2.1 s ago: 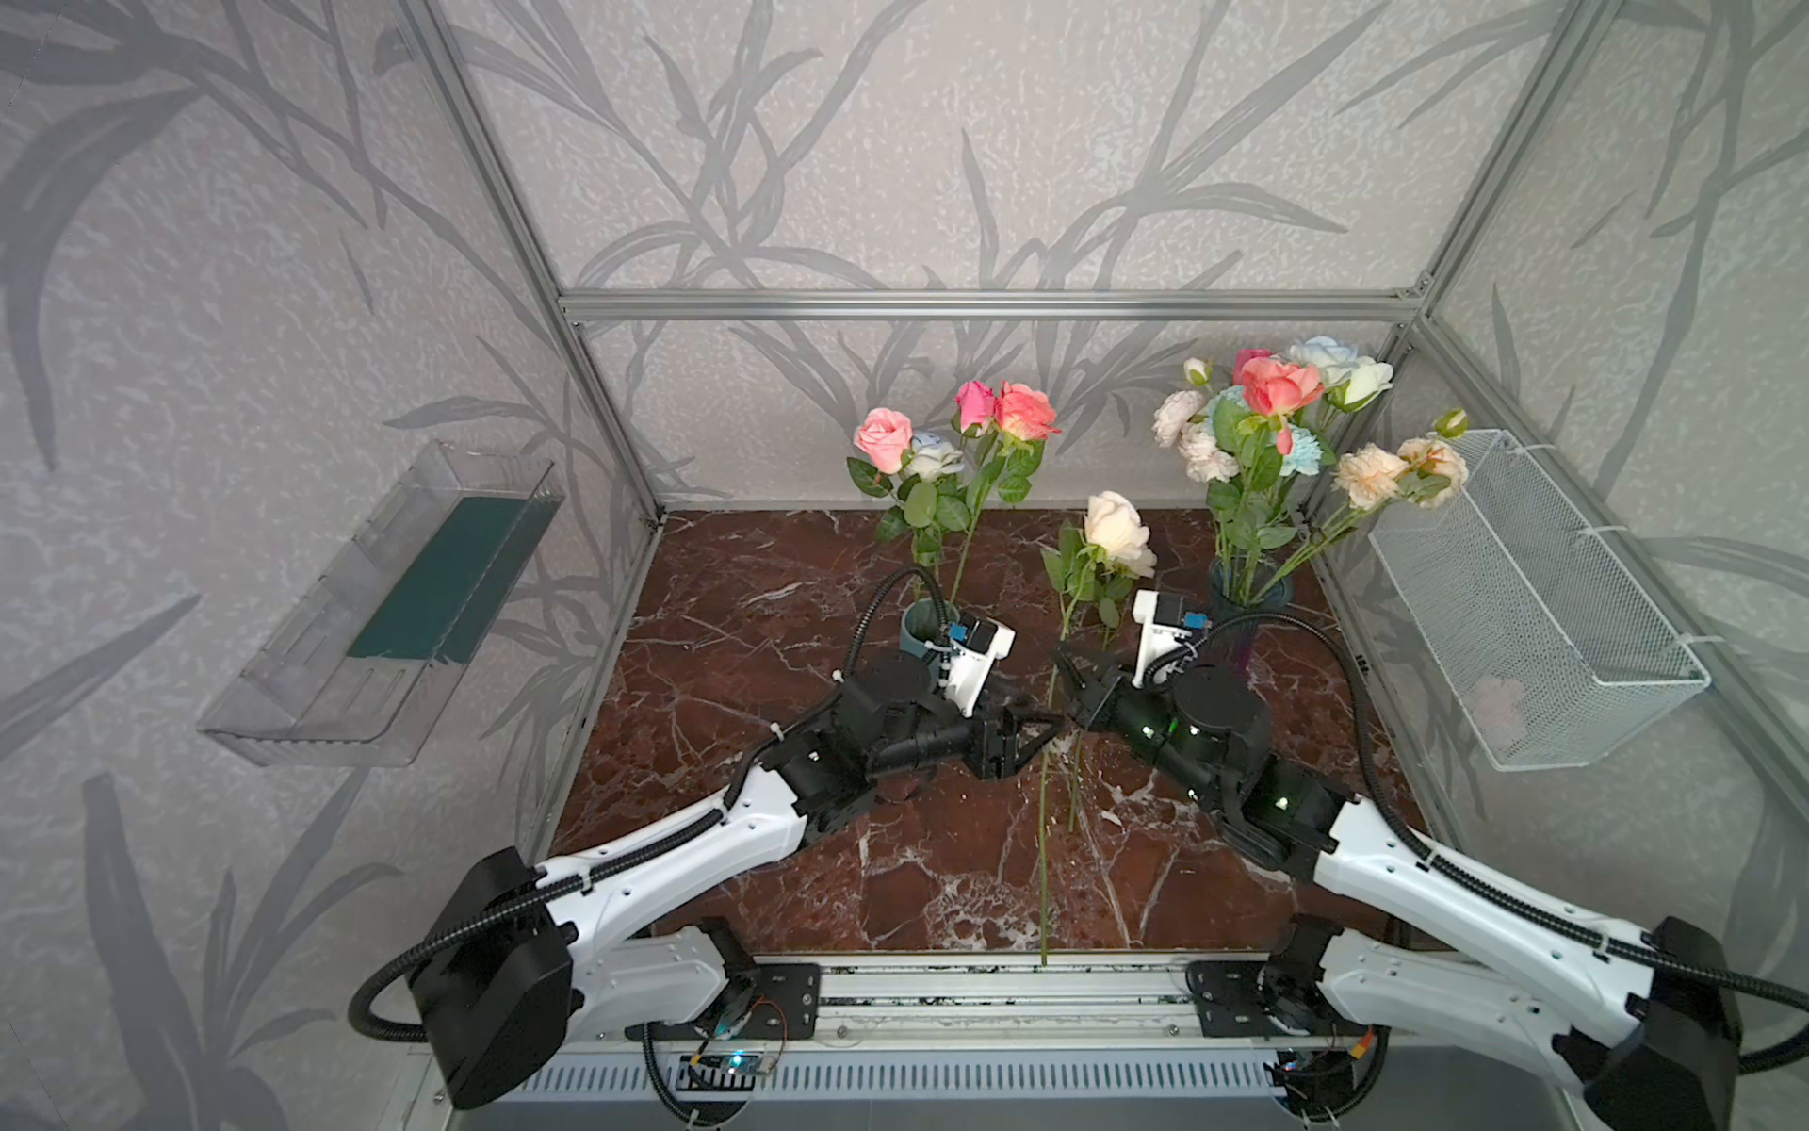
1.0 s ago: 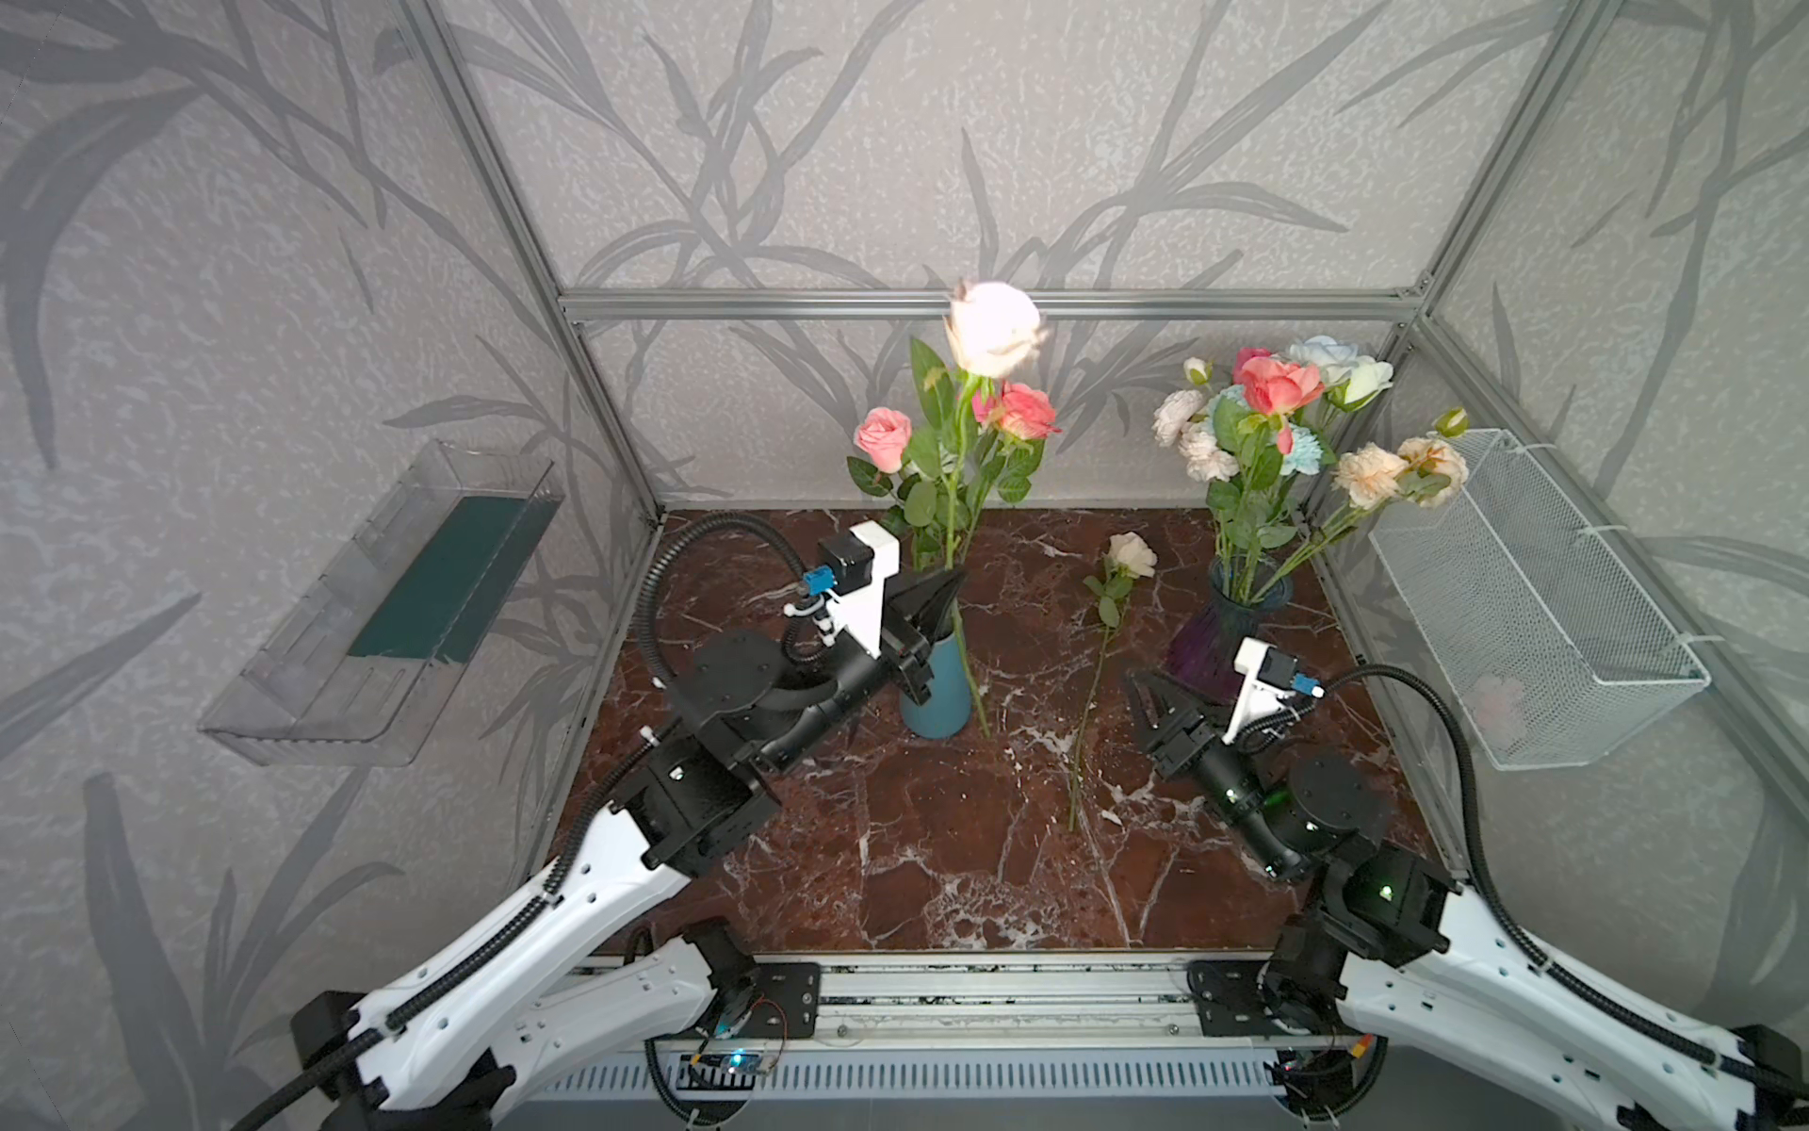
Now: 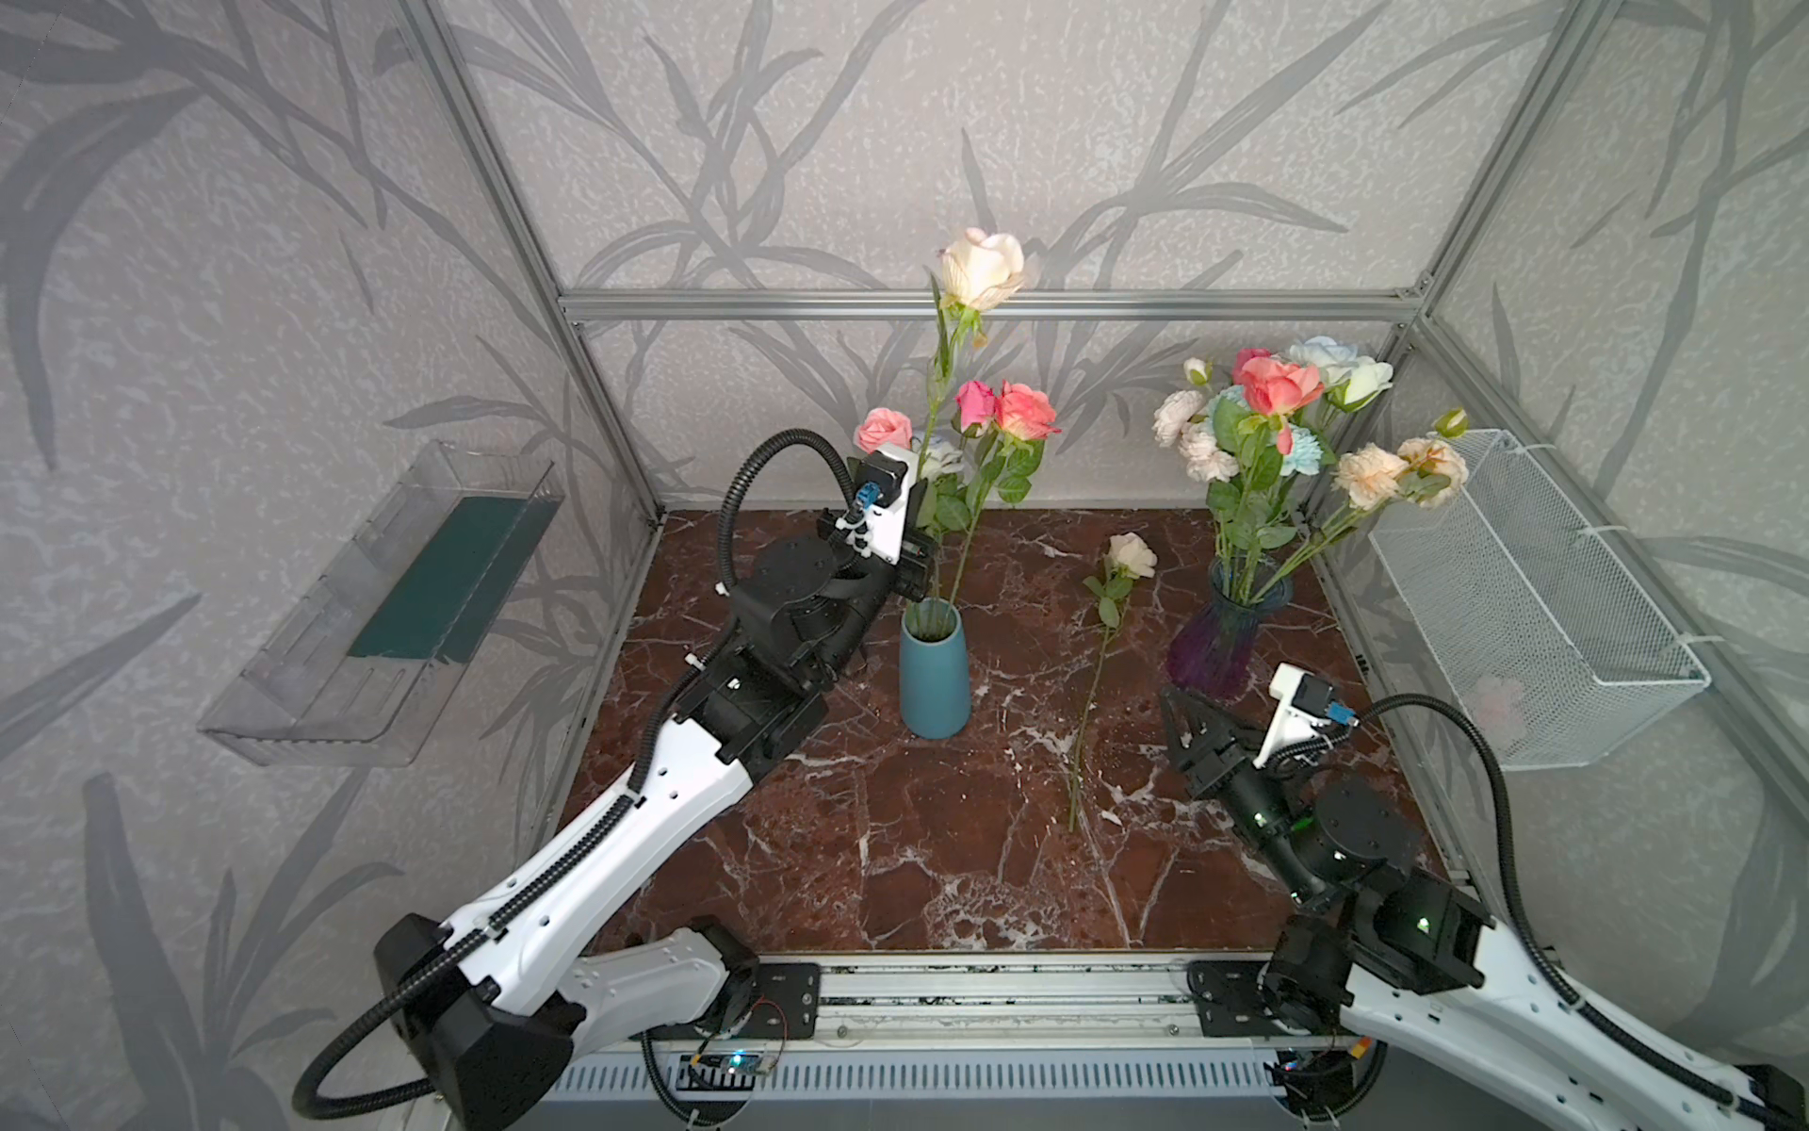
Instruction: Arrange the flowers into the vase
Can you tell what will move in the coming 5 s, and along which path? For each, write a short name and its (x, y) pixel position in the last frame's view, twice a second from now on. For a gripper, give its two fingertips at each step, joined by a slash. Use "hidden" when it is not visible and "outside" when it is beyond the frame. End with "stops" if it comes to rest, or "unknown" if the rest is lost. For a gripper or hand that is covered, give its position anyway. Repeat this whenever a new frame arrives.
large cream rose: (947, 387) (947, 462) (947, 512) stops
pale blush rose: (1102, 650) (1102, 650) (1102, 650) (1102, 650) (1102, 650) (1099, 650) (1095, 649) (1083, 643) (1071, 650) (1062, 684) (1060, 693)
robot's left gripper: (925, 482)/(926, 482) (923, 556)/(941, 564) (885, 555)/(930, 575) (809, 607)/(868, 626) (861, 622)/(912, 648) (887, 635)/(935, 667) (892, 637)/(940, 669) (896, 639)/(944, 671) (910, 643)/(956, 676) stops
robot's right gripper: (1163, 690)/(1182, 693) (1147, 695)/(1169, 698) (1137, 696)/(1162, 699) (1109, 697)/(1144, 702) (1088, 662)/(1115, 666) (1091, 658)/(1108, 660) (1091, 656)/(1091, 656) (1077, 651)/(1077, 651) (1071, 670)/(1071, 670) (1052, 690)/(1068, 691) (1054, 687)/(1068, 686)

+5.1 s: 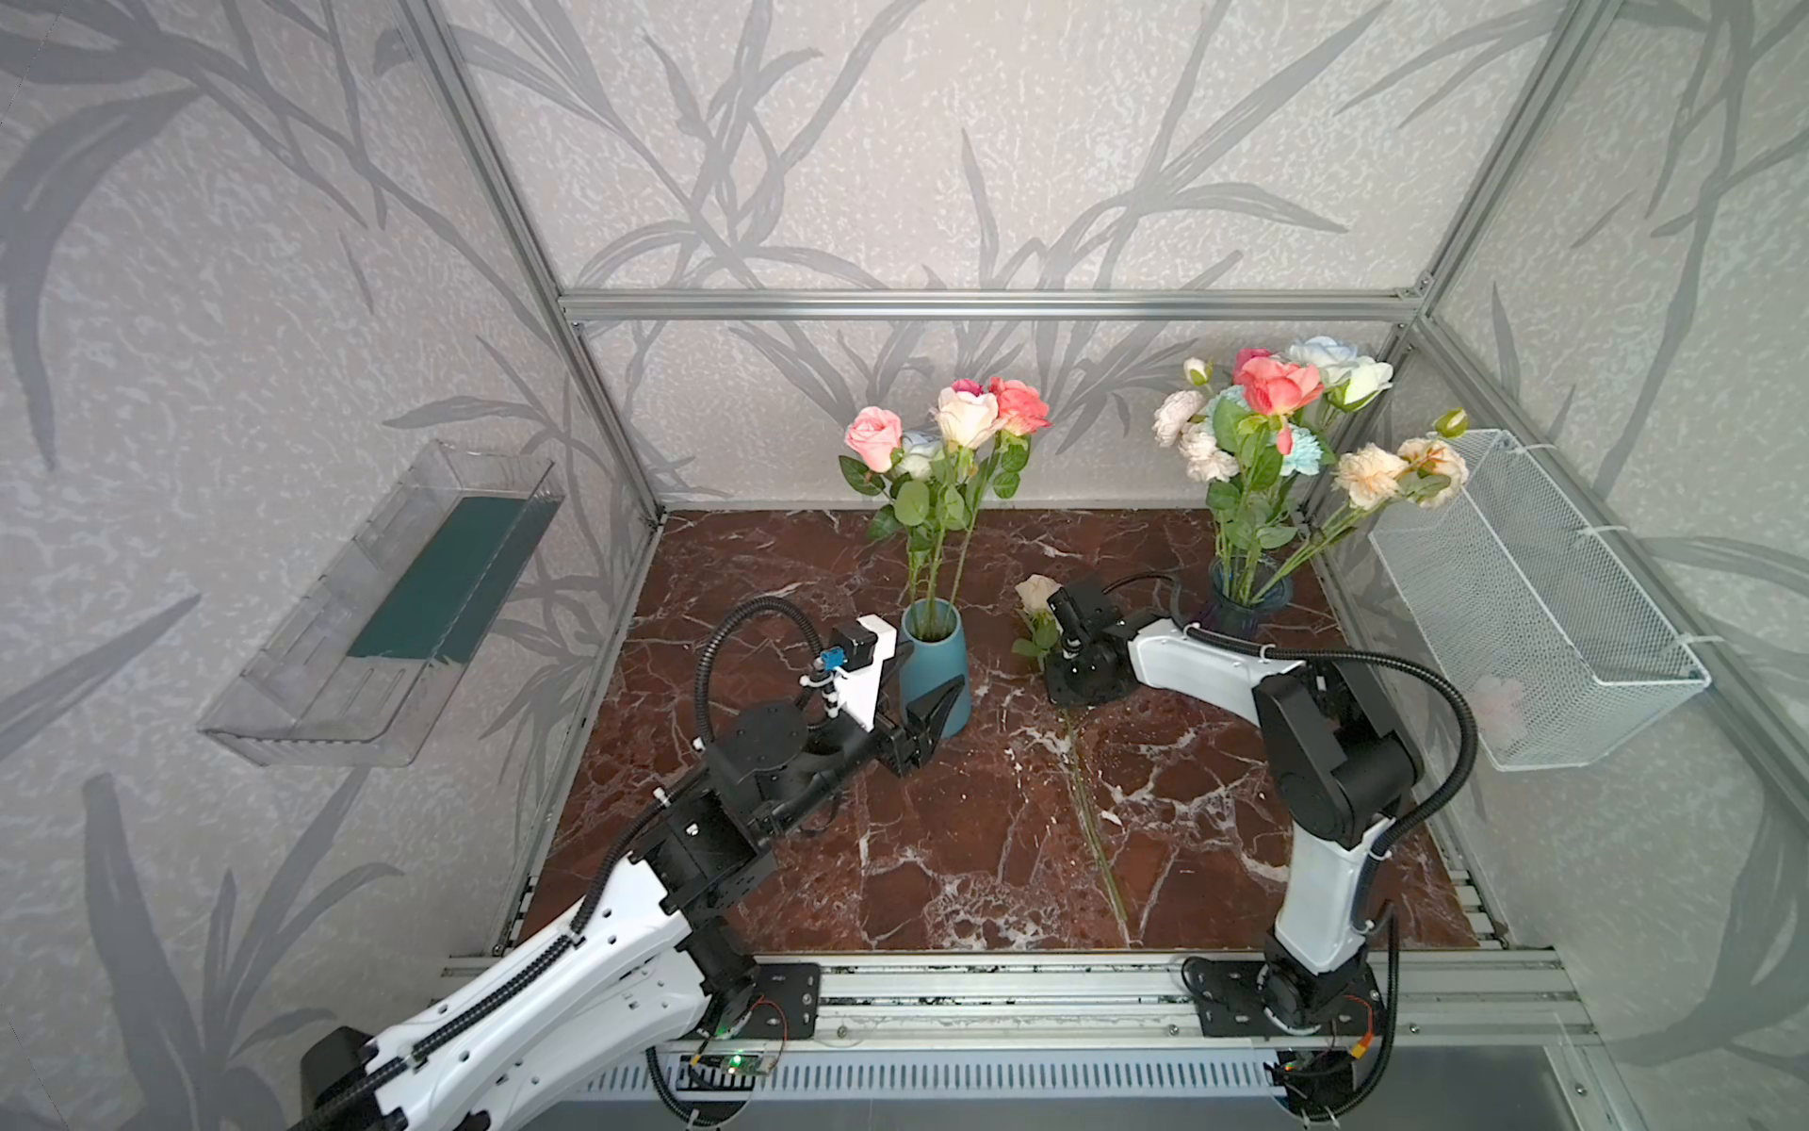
pale blush rose: (1060, 693) (1052, 696) (1066, 677) (1100, 623) (1128, 604) (1115, 531) (1092, 442) (1068, 353) (1024, 364) (991, 386) (1000, 449)
robot's left gripper: (917, 648)/(962, 680) (918, 648)/(963, 680) (918, 648)/(963, 680) (994, 671)/(1034, 708) (1080, 718)/(1118, 756) (1132, 714)/(1143, 724) (1123, 687)/(1124, 688) (1014, 506)/(1015, 507) (941, 472)/(942, 472) (951, 526)/(952, 526) (906, 567)/(948, 582)
robot's right gripper: (1055, 691)/(1069, 691) (1055, 685)/(1055, 685) (1068, 662)/(1068, 662) (1106, 626)/(1106, 626) (1138, 627)/(1138, 627) (1145, 629)/(1145, 629) (1166, 627)/(1187, 630) (1169, 658)/(1190, 662) (1168, 658)/(1189, 662) (1156, 661)/(1177, 666) (1139, 659)/(1160, 665)

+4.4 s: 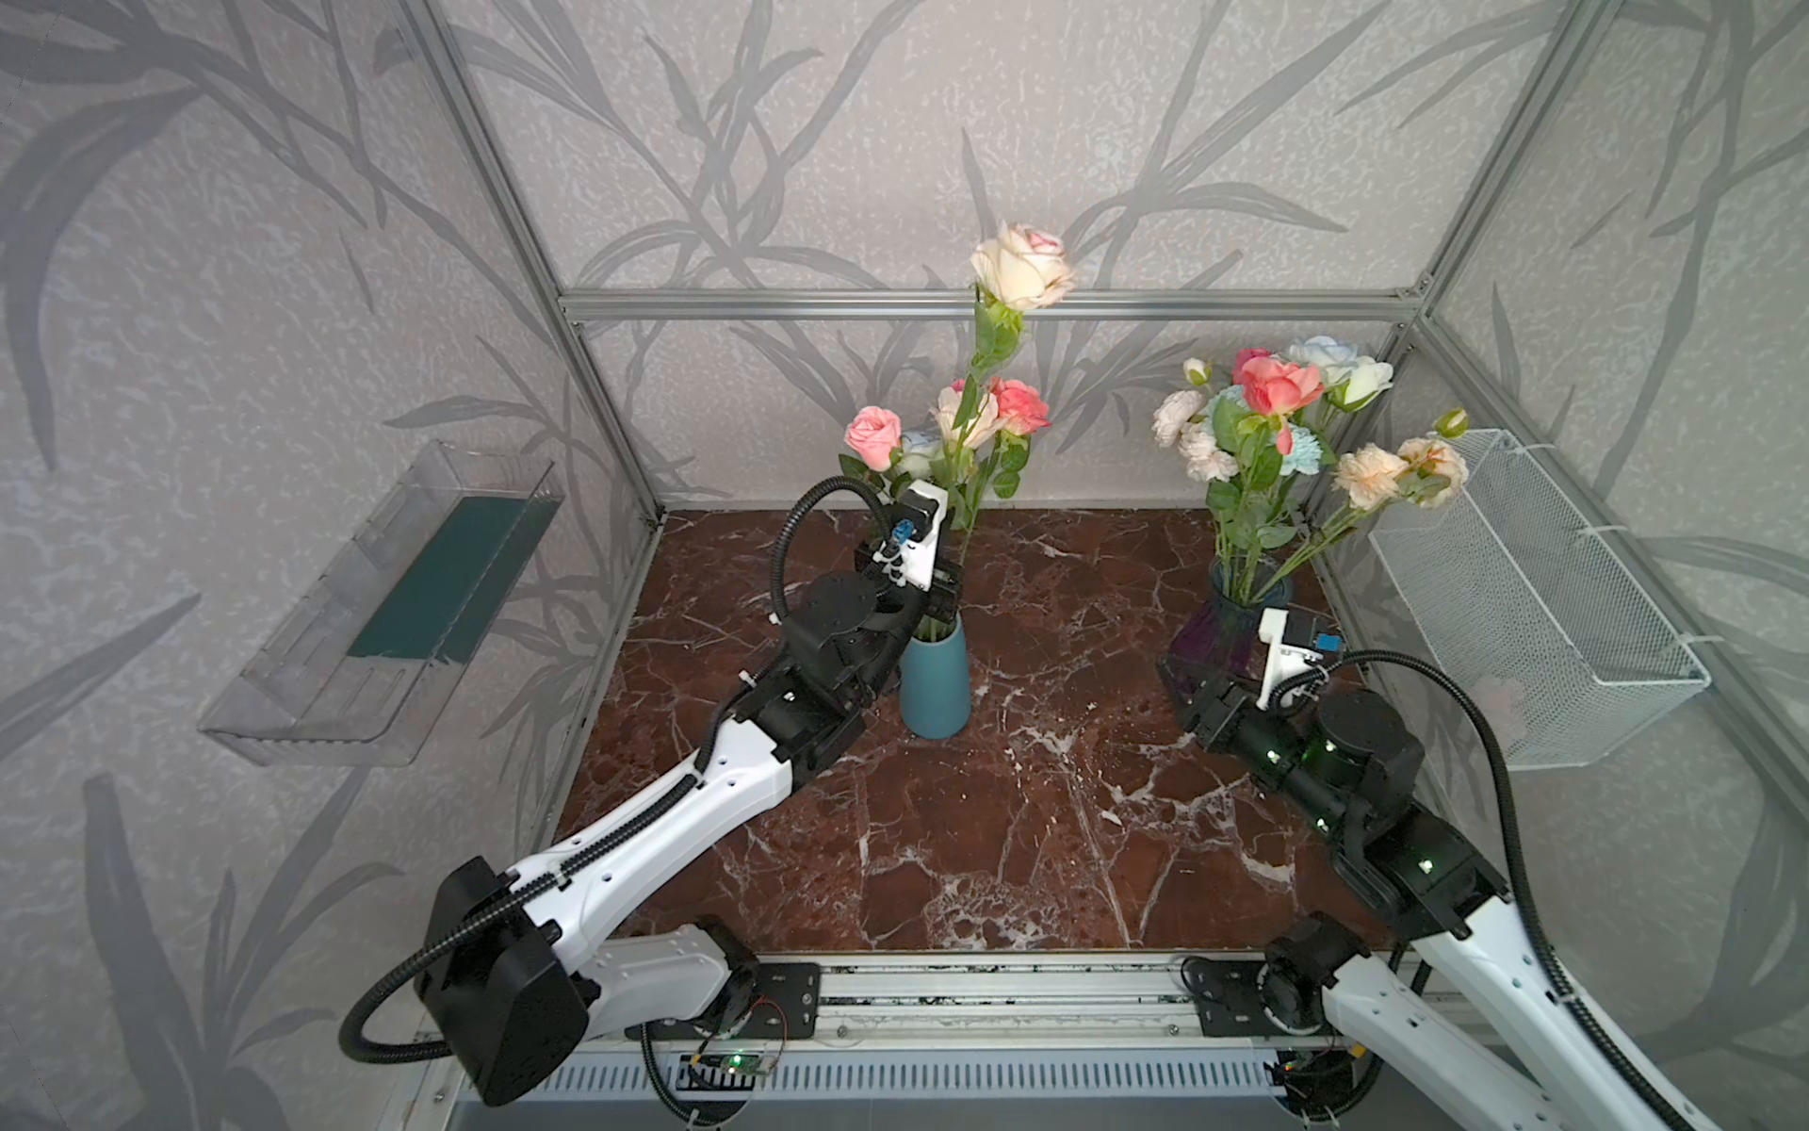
pale blush rose: (989, 373) (998, 436) (1007, 499) stops
purple glass vase with flowers: (1224, 633) (1224, 633) (1224, 633) (1224, 633) (1224, 633) (1224, 633) (1224, 633) (1209, 628) (1172, 623) (1119, 625) (1083, 628)
robot's left gripper: (949, 509)/(950, 509) (920, 562)/(958, 577) (808, 608)/(846, 606) (774, 688)/(799, 672) (809, 667)/(832, 653) (837, 679)/(857, 666) (845, 681)/(863, 670) (851, 671)/(867, 661) (856, 664)/(870, 655) (873, 658)/(885, 651) (891, 663)/(903, 657)
robot's right gripper: (1158, 660)/(1179, 665) (1140, 660)/(1160, 666) (1129, 661)/(1149, 666) (1212, 686)/(1235, 698) (1274, 729)/(1294, 757) (1278, 705)/(1283, 733) (1267, 651)/(1265, 671) (1234, 627)/(1232, 642) (1194, 618)/(1194, 632) (1138, 617)/(1141, 630) (1105, 626)/(1109, 639)

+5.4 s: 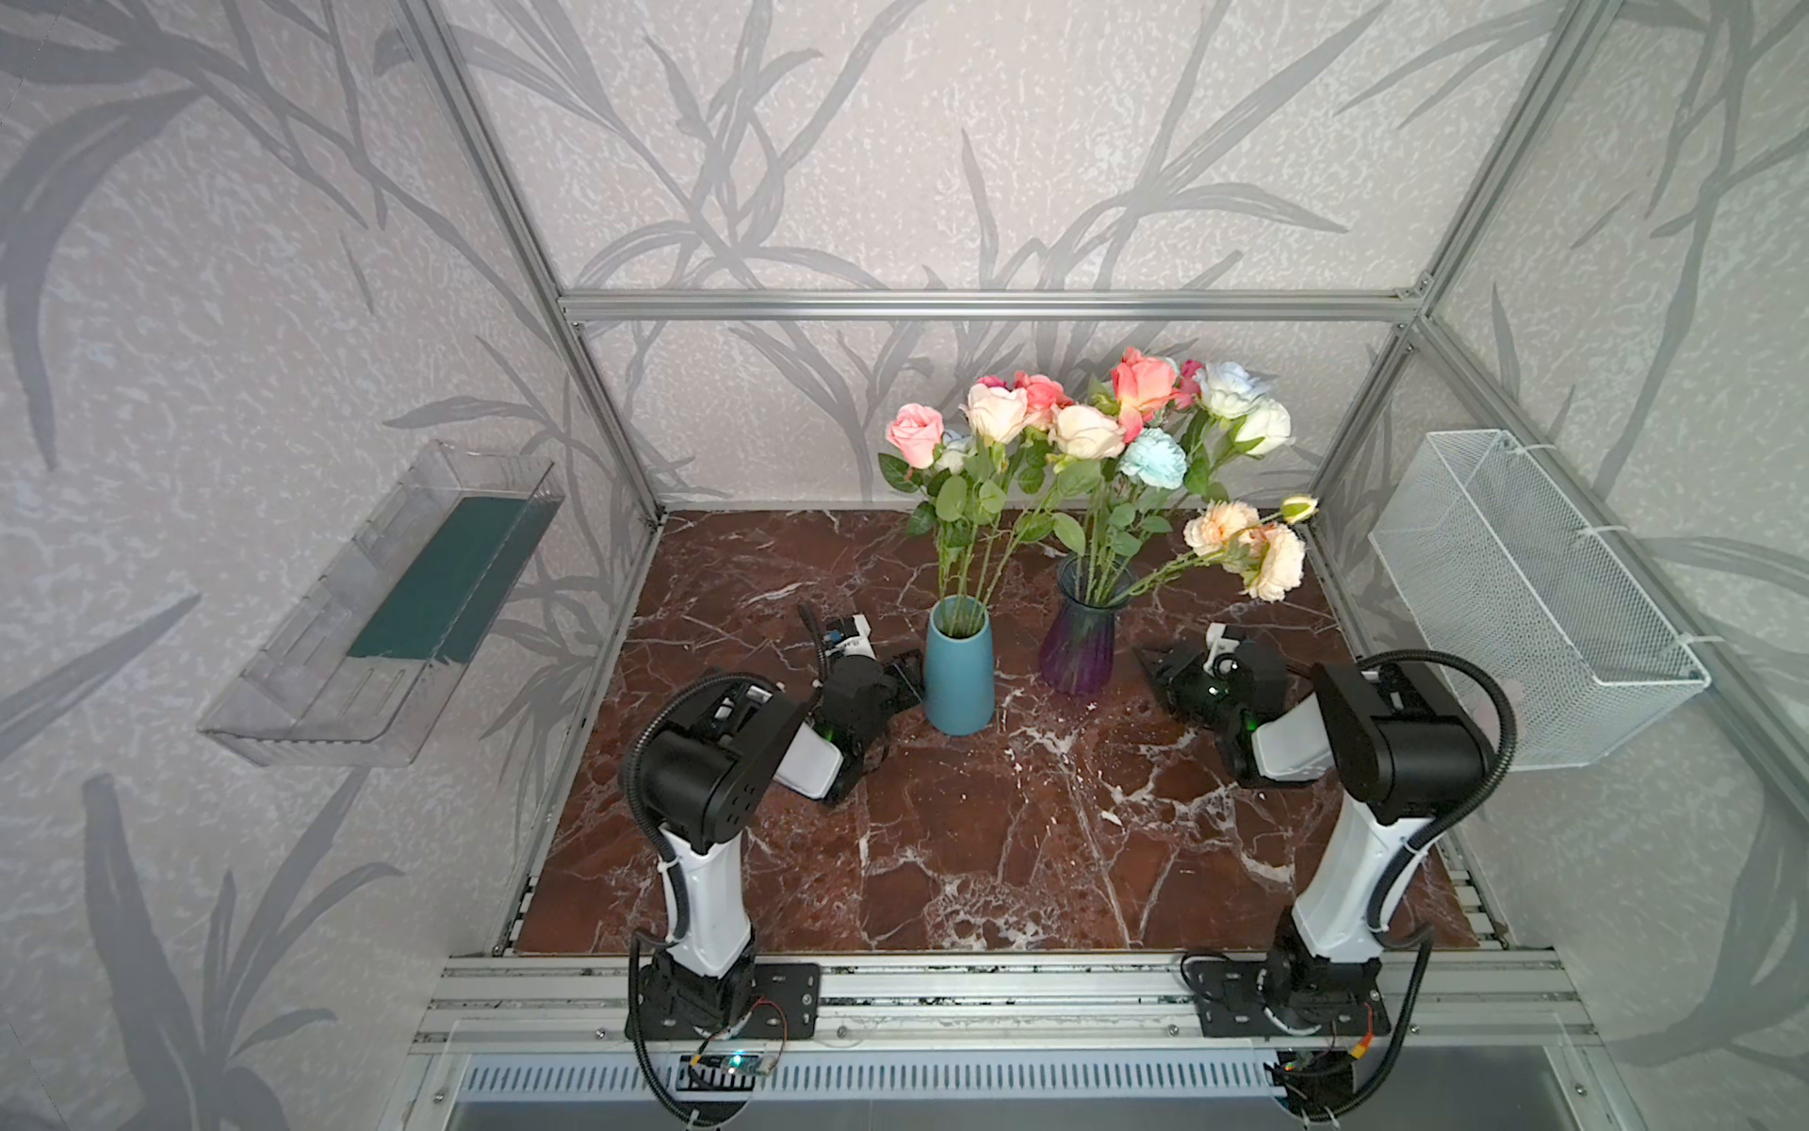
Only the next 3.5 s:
robot's left gripper: (905, 659)/(920, 653) (807, 632)/(851, 611) (703, 692)/(777, 665) (711, 686)/(781, 677) (701, 658)/(770, 645) (696, 668)/(763, 652) (708, 666)/(776, 656) (712, 666)/(779, 656)
robot's right gripper: (1136, 645)/(1140, 660) (1210, 634)/(1226, 661) (1250, 641)/(1309, 676) (1191, 670)/(1259, 665) (1165, 688)/(1227, 681) (1160, 657)/(1225, 650) stops

